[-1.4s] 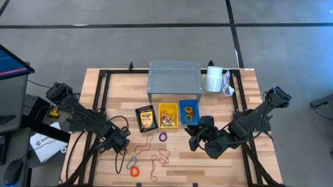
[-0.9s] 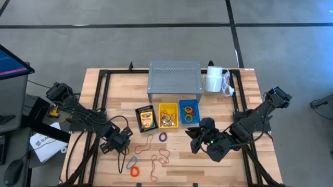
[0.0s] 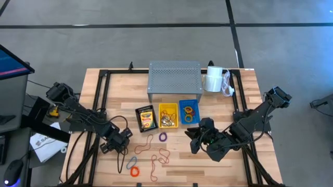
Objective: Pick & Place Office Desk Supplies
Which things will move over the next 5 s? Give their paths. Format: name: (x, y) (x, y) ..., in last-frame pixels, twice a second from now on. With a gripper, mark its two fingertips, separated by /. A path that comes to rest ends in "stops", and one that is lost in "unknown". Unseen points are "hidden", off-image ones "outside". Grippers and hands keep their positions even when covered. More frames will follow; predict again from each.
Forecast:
light blue rubber band: hidden hidden hidden hidden hidden (164, 114) (168, 116) stops
robot's left gripper: (124, 143)/(117, 148) (124, 143)/(117, 147) (119, 146)/(119, 146) (122, 147)/(122, 147) (141, 131)/(141, 131) (158, 114)/(158, 114) (170, 114)/(170, 114) (167, 118)/(167, 118) (167, 115)/(167, 115) (166, 111)/(166, 111) (167, 110)/(168, 111)

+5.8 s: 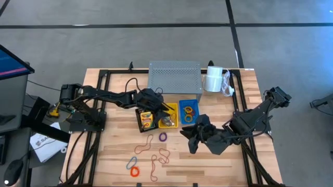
purple hair tie: (163, 137) (163, 137) (163, 137) hidden hidden hidden hidden (170, 138) (170, 136) (170, 134) (170, 132)
robot's left gripper: (169, 111)/(170, 116) (166, 132)/(162, 137) (161, 135)/(159, 142) (165, 139)/(163, 146) (161, 138)/(159, 144) (161, 139)/(159, 144) (159, 143)/(159, 144) (164, 143)/(164, 143) (166, 144)/(166, 144) (168, 138)/(168, 138) (168, 137)/(168, 137)
robot's right gripper: (180, 131)/(182, 129) (181, 134)/(183, 131) (181, 134)/(183, 131) (181, 135)/(182, 132) (182, 137)/(183, 134) (182, 137)/(183, 134) (182, 139)/(184, 136) (183, 139)/(184, 136) (178, 137)/(178, 132) (176, 138)/(176, 126) (172, 136)/(172, 125)

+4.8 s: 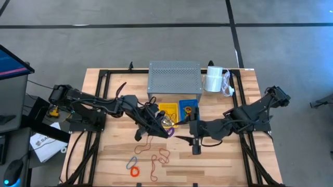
purple hair tie: (170, 132) (170, 131) (169, 131) (170, 132) (178, 128) (184, 123) (189, 117) (191, 113) stops
robot's left gripper: (168, 137)/(168, 137) (168, 136)/(168, 136) (168, 136)/(168, 136) (169, 134)/(167, 136) (161, 124)/(157, 127) (148, 110)/(148, 113) (142, 114)/(142, 116) (142, 117)/(142, 119) stops
robot's right gripper: (175, 136)/(175, 125) (171, 135)/(172, 126) (171, 130)/(171, 130) (172, 129)/(172, 129) (178, 128)/(178, 128) (199, 111)/(199, 111) (195, 112)/(195, 112) (193, 110)/(193, 110) (192, 112)/(192, 112) (191, 112)/(192, 110) (189, 115)/(194, 110)

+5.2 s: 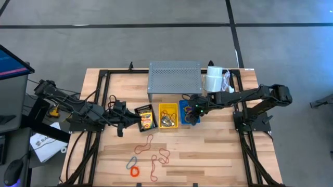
light blue rubber band: (132, 163) (132, 163) (132, 163) (132, 163) (132, 163) (132, 163) (132, 163) (132, 163) (132, 163) hidden (161, 123)
robot's left gripper: (142, 118)/(142, 120) (142, 122)/(141, 124) (144, 142)/(143, 144) (133, 151)/(133, 152) (132, 161)/(130, 163) (138, 156)/(133, 161) (137, 158)/(133, 162) (136, 159)/(133, 162) (135, 160)/(135, 160) (141, 153)/(141, 153) (155, 116)/(155, 116)
robot's right gripper: (188, 118)/(191, 114) (180, 125)/(181, 121) (180, 134)/(180, 130) (185, 136)/(185, 132) (185, 136)/(186, 132) (186, 136)/(187, 132) (187, 136)/(187, 132) (187, 137)/(188, 133) (188, 137)/(188, 133) (188, 139)/(189, 135) (183, 139)/(184, 135)

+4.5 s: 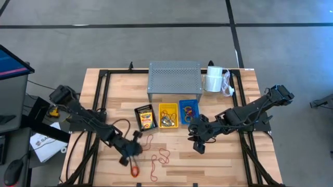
light blue rubber band: hidden (161, 123) (165, 115) (168, 117) (168, 118) (166, 119) stops
robot's left gripper: (141, 153)/(141, 153) (155, 116)/(155, 116) (161, 108)/(161, 108) (169, 112)/(169, 112) (168, 111)/(168, 111) (165, 113)/(165, 113) (166, 114)/(166, 114) (166, 114)/(166, 114) stops
robot's right gripper: (188, 139)/(189, 135) (183, 139)/(184, 135) (188, 147)/(189, 143) (201, 143)/(203, 139) (211, 132)/(211, 129) (206, 134)/(205, 131) (202, 131)/(202, 129) stops

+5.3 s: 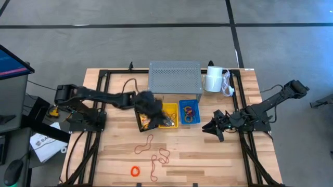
long red rubber band: (153, 168) (153, 168) (153, 168) (153, 168) (153, 168) (153, 168) (155, 162) (161, 147) (168, 127) (168, 119) (167, 117)
robot's left gripper: (167, 121)/(167, 126) (155, 152)/(152, 157) (153, 161)/(149, 165) (155, 159)/(150, 163) (155, 162)/(150, 165) (152, 164)/(150, 165) (152, 162)/(152, 162) (163, 148)/(163, 148) (168, 124)/(168, 124) (168, 114)/(168, 114) (168, 112)/(168, 112)

